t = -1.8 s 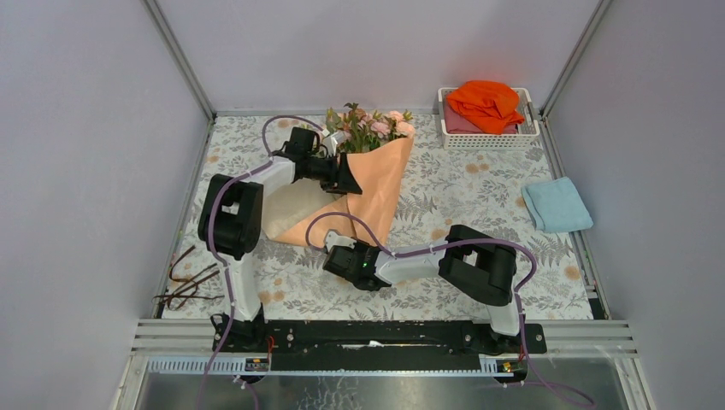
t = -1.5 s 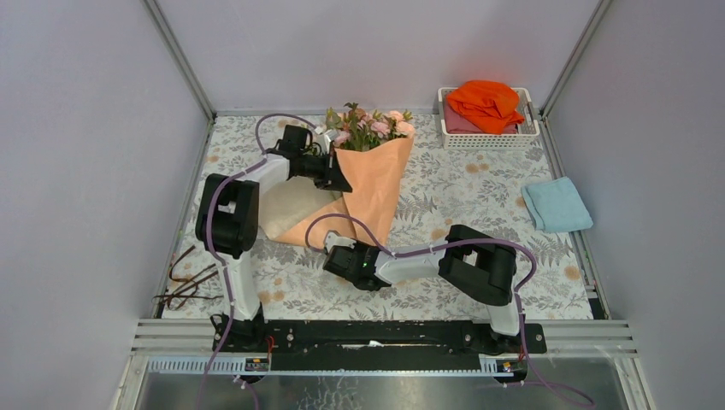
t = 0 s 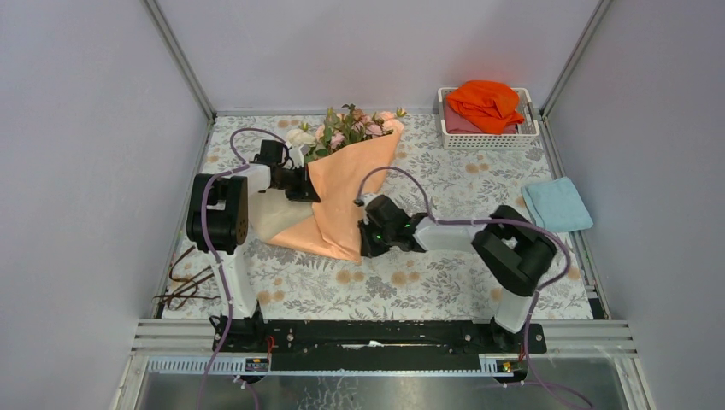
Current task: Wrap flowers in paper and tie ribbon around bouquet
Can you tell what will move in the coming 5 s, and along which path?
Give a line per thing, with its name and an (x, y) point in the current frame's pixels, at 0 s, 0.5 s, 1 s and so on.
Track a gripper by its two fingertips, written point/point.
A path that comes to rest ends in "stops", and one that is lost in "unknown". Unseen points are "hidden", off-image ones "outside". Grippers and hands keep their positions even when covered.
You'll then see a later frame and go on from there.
peach wrapping paper: (328, 202) (327, 202) (327, 202) (329, 205) (336, 209) (344, 207) (344, 207) (343, 207) (342, 205) stops
robot's left gripper: (317, 198)/(317, 198) (316, 200)/(316, 200) (316, 201)/(316, 201) (316, 203)/(316, 203) (332, 214)/(332, 214) (338, 211)/(338, 211) (337, 210)/(337, 210) (328, 204)/(336, 204) (352, 242)/(352, 242) (331, 259)/(331, 259) (314, 262)/(314, 262)
robot's right gripper: (362, 252)/(362, 252) (357, 201)/(357, 201) (405, 187)/(408, 188) (382, 166)/(389, 171) (392, 169)/(392, 169) (400, 155)/(407, 157) (357, 211)/(357, 211) (357, 242)/(357, 242) stops

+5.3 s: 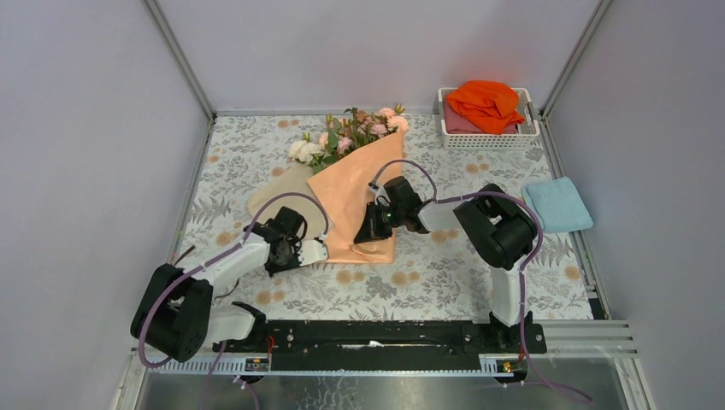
robot's left gripper: (277, 267)/(277, 267) (349, 244)/(349, 244) (366, 260)/(366, 260) (356, 263)/(356, 263) (336, 265)/(336, 265) (315, 262)/(315, 262) (283, 255)/(285, 260) (258, 227)/(282, 217) (284, 233)/(294, 223) (286, 253)/(298, 237) (286, 243)/(295, 227)

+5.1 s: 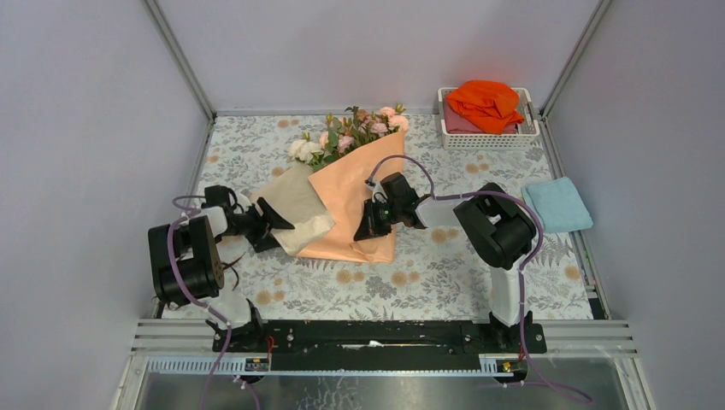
peach wrapping paper: (340, 202) (340, 202) (352, 194) (366, 191) (369, 190) (372, 190) (372, 192) (372, 195) stops
bunch of pink and white flowers: (352, 143) (352, 143) (353, 142) (357, 142) (358, 142) (361, 142) (369, 139) stops
robot's left gripper: (281, 241)/(292, 225) (276, 232)/(285, 222) (291, 196)/(291, 196) (359, 171)/(359, 171) (372, 182)/(372, 182) (375, 191)/(375, 191) (387, 192)/(387, 192) (388, 204)/(388, 204) (384, 205)/(384, 205) stops
robot's right gripper: (357, 238)/(357, 238) (357, 238)/(357, 238) (356, 237)/(356, 237) (355, 237)/(355, 237) (365, 235)/(365, 235) (404, 210)/(417, 214) (392, 209)/(392, 209) (391, 207)/(397, 210) (387, 166)/(396, 170) (375, 177)/(383, 181) (382, 190)/(383, 190)

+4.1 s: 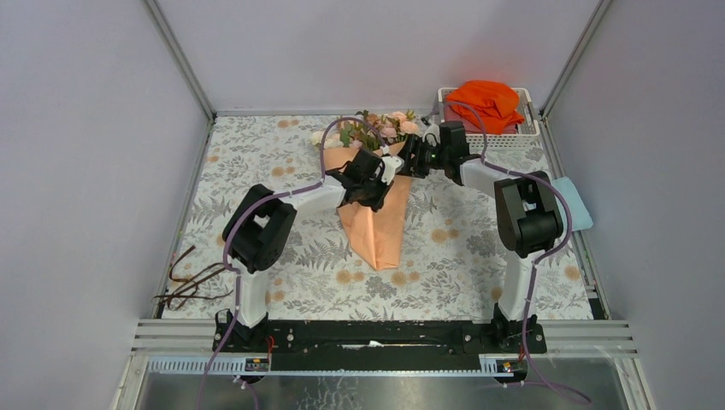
peach wrapping paper: (370, 197) (371, 198) (372, 199) (373, 199) (374, 199) (375, 199) (374, 200) (373, 202) (377, 209) stops
bunch of pink and white flowers: (366, 142) (367, 142) (368, 142) (369, 143) (370, 144) (370, 145) (370, 146) (370, 148) (373, 154) stops
robot's left gripper: (381, 205)/(381, 205) (386, 210)/(386, 210) (385, 209)/(385, 209) (383, 185)/(401, 207) (369, 215)/(390, 237) (375, 206)/(394, 228) (385, 223)/(385, 223) (390, 237)/(390, 237) (396, 257)/(396, 257) stops
robot's right gripper: (384, 168)/(394, 172) (376, 184)/(383, 189) (384, 189)/(384, 189) (385, 185)/(385, 185) (387, 182)/(387, 182) (389, 183)/(389, 183) (389, 184)/(390, 184) (404, 172)/(419, 177) (402, 191)/(414, 198) (414, 193)/(429, 194) (403, 201)/(416, 201)

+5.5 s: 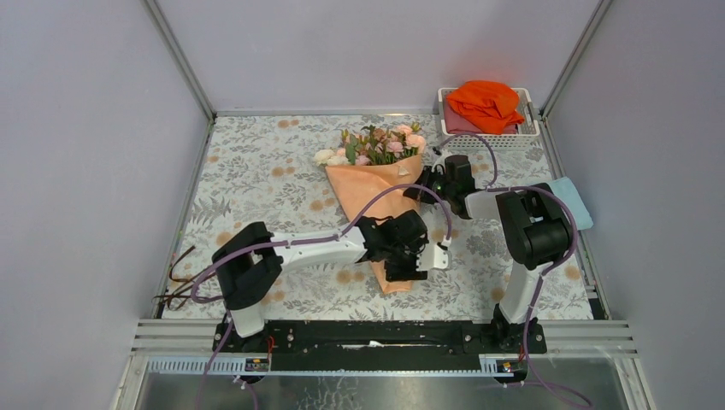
peach wrapping paper: (378, 212) (378, 212) (378, 213) (377, 216) (377, 217) (377, 217) (377, 217) (374, 221) (373, 226) (374, 230) (374, 233)
bunch of pink and white flowers: (373, 156) (373, 157) (373, 158) (372, 161) (372, 161) (372, 161) (372, 161) (365, 165) (360, 169) stops
robot's left gripper: (407, 263)/(406, 281) (415, 240)/(415, 241) (402, 261)/(402, 267) (406, 269)/(403, 286) (406, 248)/(407, 257) (408, 249)/(409, 262) (407, 249)/(408, 264) (407, 249)/(407, 266) (401, 245)/(399, 271) (358, 160)/(362, 185) (368, 171)/(369, 180)
robot's right gripper: (405, 193)/(405, 193) (404, 188)/(404, 188) (403, 188)/(403, 188) (402, 191)/(402, 191) (401, 189)/(401, 189) (395, 182)/(405, 182) (403, 209)/(424, 209) (394, 216)/(405, 217) (399, 228)/(399, 228) (399, 231)/(399, 231) (400, 236)/(400, 236)

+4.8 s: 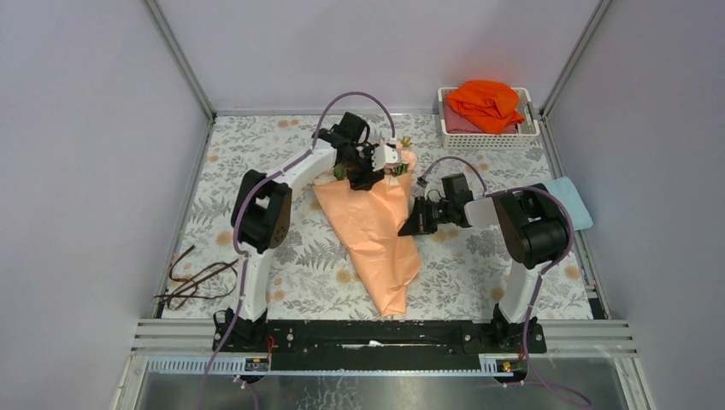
peach wrapping paper: (374, 231) (375, 236) (374, 233) (372, 230) (372, 229) (372, 230) (372, 226) (369, 220) (363, 209) (357, 200) (356, 197)
bunch of pink and white flowers: (362, 172) (365, 176) (364, 172) (364, 169) (364, 168) (364, 168) (363, 165) (361, 161) (353, 153) (347, 148) (346, 146)
dark brown ribbon: (195, 283) (195, 283) (195, 283) (195, 283) (195, 283) (195, 283) (204, 276) (220, 262) (291, 274) (301, 281) (297, 270)
robot's left gripper: (365, 172)/(367, 188) (369, 188)/(369, 188) (366, 183)/(366, 183) (294, 142)/(319, 159) (180, 238)/(202, 240) (179, 248)/(196, 253) (192, 252)/(192, 252) (281, 203)/(281, 203) (410, 300)/(410, 300) (424, 287)/(424, 287) (438, 235)/(432, 266)
robot's right gripper: (399, 234)/(399, 234) (401, 238)/(401, 238) (400, 232)/(400, 232) (399, 232)/(399, 232) (400, 232)/(400, 232) (402, 233)/(402, 233) (402, 233)/(402, 233) (399, 222)/(399, 222) (389, 211)/(389, 211) (384, 200)/(384, 200) (382, 195)/(382, 195)

